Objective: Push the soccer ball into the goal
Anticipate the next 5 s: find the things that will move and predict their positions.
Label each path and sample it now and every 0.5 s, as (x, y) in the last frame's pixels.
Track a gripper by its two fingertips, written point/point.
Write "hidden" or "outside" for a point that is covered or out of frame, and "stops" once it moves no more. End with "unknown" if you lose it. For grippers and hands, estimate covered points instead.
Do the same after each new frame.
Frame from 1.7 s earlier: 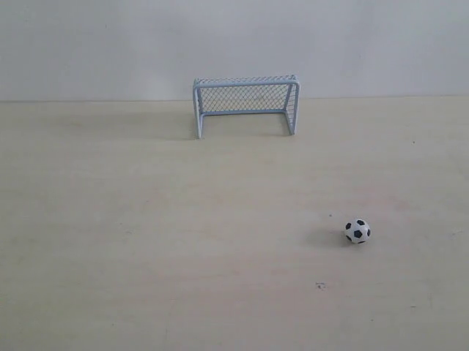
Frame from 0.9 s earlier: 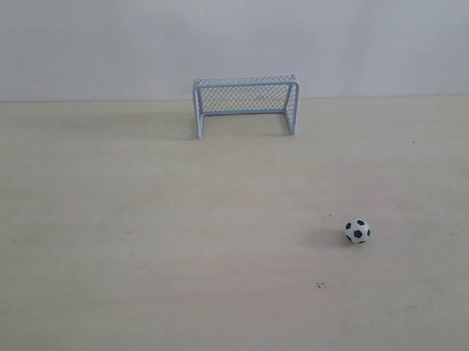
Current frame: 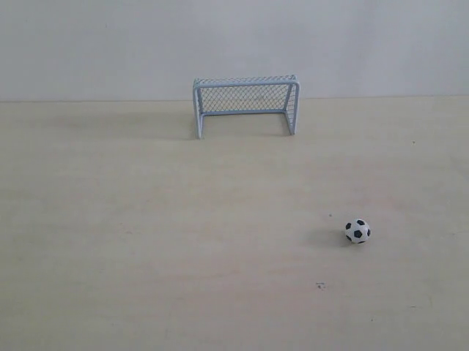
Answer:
robot's right gripper: outside outside outside outside (430, 191)/(430, 191) (398, 232)/(398, 232) (391, 241)/(391, 241) (383, 253)/(383, 253) (379, 254)/(379, 254) (377, 251)/(377, 251) (386, 268)/(386, 268)

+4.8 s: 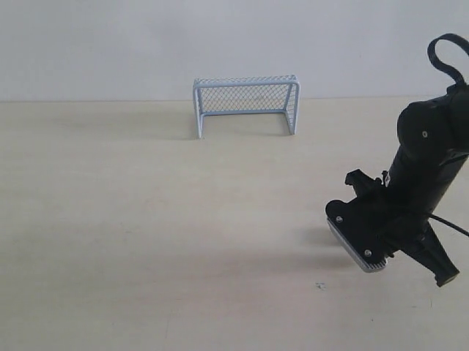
small black and white soccer ball: hidden (271, 137) (226, 146) (129, 179) hidden hidden hidden hidden hidden hidden hidden
robot's right gripper: (377, 257)/(377, 257) (366, 242)/(366, 242) (313, 143)/(313, 143) (336, 181)/(336, 181) (350, 219)/(350, 219) (357, 224)/(357, 224) (354, 212)/(354, 212) (348, 191)/(348, 191) (329, 179)/(329, 179) stops

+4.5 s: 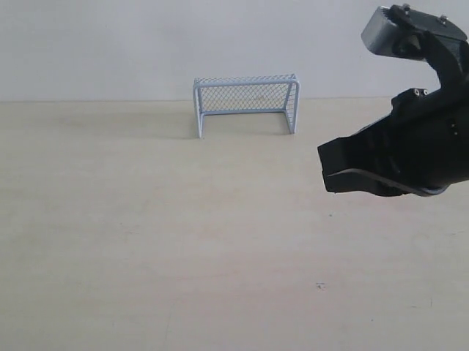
robot's right gripper: (327, 179)/(327, 179) (326, 176)/(326, 176) (365, 106)/(365, 106) outside outside outside outside outside outside outside outside

